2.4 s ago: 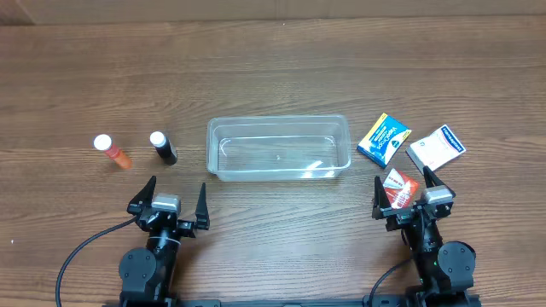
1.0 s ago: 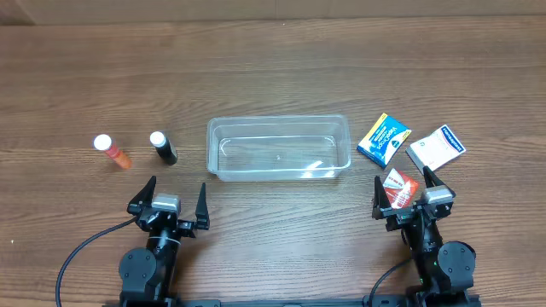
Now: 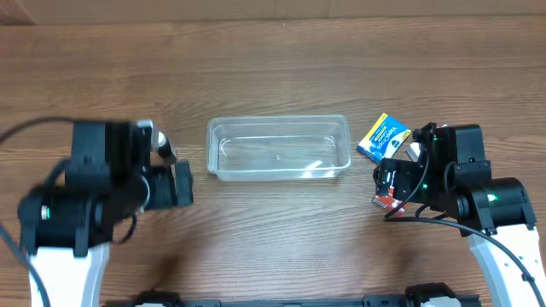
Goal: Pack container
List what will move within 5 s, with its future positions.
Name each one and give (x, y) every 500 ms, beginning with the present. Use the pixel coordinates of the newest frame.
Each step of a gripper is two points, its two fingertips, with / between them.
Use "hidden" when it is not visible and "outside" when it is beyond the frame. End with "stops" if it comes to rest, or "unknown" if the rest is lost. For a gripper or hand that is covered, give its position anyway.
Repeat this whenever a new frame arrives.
dark bottle with white cap: (164, 148) (164, 148) (164, 148) (164, 148) hidden (229, 149) (218, 149) (218, 149) (218, 149) (218, 149) hidden
robot's left gripper: (139, 189)/(191, 182) (136, 149)/(178, 133) (155, 151)/(177, 142) (157, 151)/(168, 147) (221, 131)/(234, 129) (222, 145)/(236, 143) (171, 113)/(222, 102) (73, 164)/(111, 134) (99, 159)/(117, 147) (117, 155)/(125, 150) (201, 157)/(212, 155)

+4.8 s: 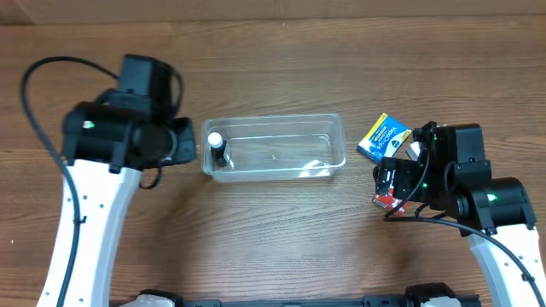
blue and yellow VapoDrops box: (384, 140) (384, 140) (384, 140) (383, 140) (382, 141) (381, 142) (347, 142) (313, 142) (313, 147) (312, 152) (312, 153)
robot's left gripper: (171, 149)/(182, 146) (212, 160)/(221, 159) (204, 153)/(235, 149) (105, 148)/(163, 125) (119, 143)/(174, 123) stops
robot's right gripper: (376, 173)/(420, 179) (376, 173)/(420, 179) (376, 174)/(420, 180) (385, 114)/(429, 130) (364, 136)/(400, 151) (368, 142)/(395, 152) (327, 121)/(362, 119) (301, 150)/(332, 145) (299, 153)/(335, 148) (386, 78)/(434, 97) (434, 134)/(467, 159)

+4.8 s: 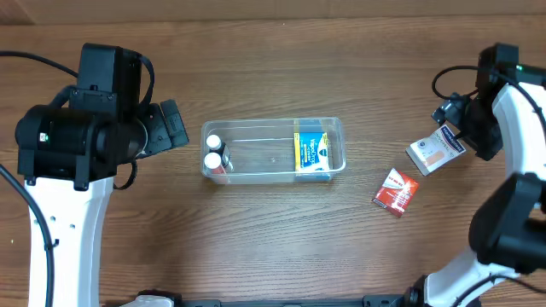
white Hansaplast box: (436, 149) (436, 152) (437, 161) (342, 133) (289, 140) (276, 153) stops
red and white box: (397, 192) (397, 192) (397, 192) (397, 192) (397, 192) (397, 192) (397, 192) (395, 191) (394, 188) (395, 184) (346, 138)
robot's right gripper: (443, 125)/(478, 152) (426, 141)/(459, 165) (424, 156)/(447, 173) (362, 115)/(397, 123) (262, 151)/(293, 148) (257, 158)/(295, 155) (395, 94)/(442, 121) (392, 173)/(429, 193) (383, 187)/(419, 206) (387, 190)/(411, 203) (331, 103)/(362, 107)

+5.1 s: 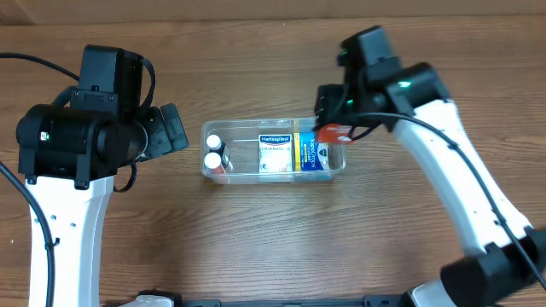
red and white box: (335, 128) (329, 138) (322, 148) stops
robot's left gripper: (119, 151)/(174, 131) (119, 151)/(174, 131) (119, 151)/(174, 131) (120, 143)/(176, 125) (133, 241)/(176, 216) (134, 246)/(176, 220) (134, 247)/(176, 220) (134, 247)/(176, 220) (126, 227)/(167, 204) (148, 179)/(195, 183) (148, 179)/(195, 183)
robot's right gripper: (319, 110)/(349, 111) (303, 145)/(333, 145) (314, 107)/(360, 109) (386, 108)/(436, 121) (386, 192)/(432, 200) (397, 188)/(443, 198) (391, 170)/(437, 164) (383, 175)/(426, 171) stops

